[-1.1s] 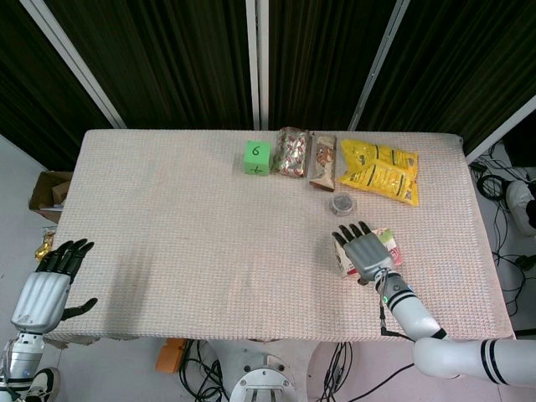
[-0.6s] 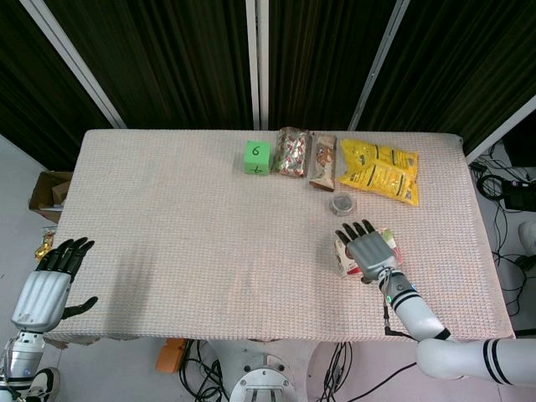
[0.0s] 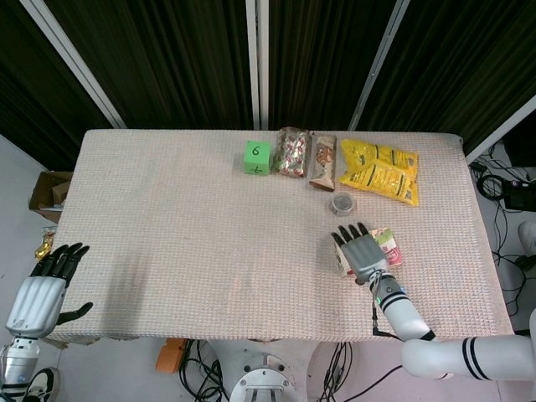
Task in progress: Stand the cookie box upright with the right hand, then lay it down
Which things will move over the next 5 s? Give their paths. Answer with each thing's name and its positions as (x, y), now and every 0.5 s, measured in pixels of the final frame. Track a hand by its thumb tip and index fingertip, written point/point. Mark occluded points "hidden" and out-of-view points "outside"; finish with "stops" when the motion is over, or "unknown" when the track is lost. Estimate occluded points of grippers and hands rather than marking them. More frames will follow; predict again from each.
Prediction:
white and red cookie box: (368, 254) (355, 249) (335, 240) (333, 240) (332, 253) (334, 253) (334, 253) (334, 253) (334, 253) (333, 252) (331, 246)
right robot hand: (357, 281)/(332, 234) (340, 272)/(318, 220) (328, 262)/(318, 210) (334, 261)/(333, 215) (334, 273)/(330, 228) (351, 270)/(354, 211) (379, 262)/(376, 206) (368, 272)/(349, 213) (341, 278)/(318, 222) (339, 272)/(318, 216) (336, 265)/(323, 208)

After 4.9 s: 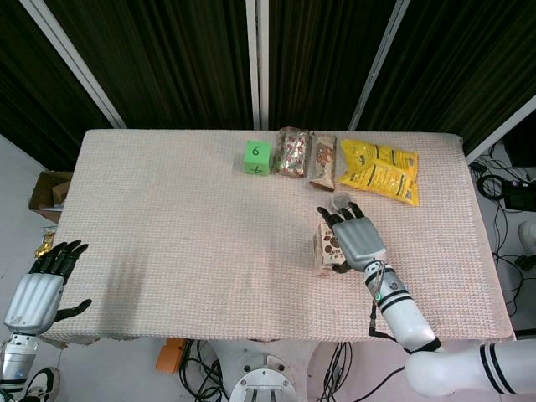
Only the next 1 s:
white and red cookie box: (330, 248) (333, 237) (340, 249)
left robot hand: (91, 301)/(87, 245) (98, 301)/(97, 245) (101, 300)/(101, 245)
right robot hand: (333, 267)/(317, 209) (346, 256)/(344, 207) (361, 268)/(363, 222)

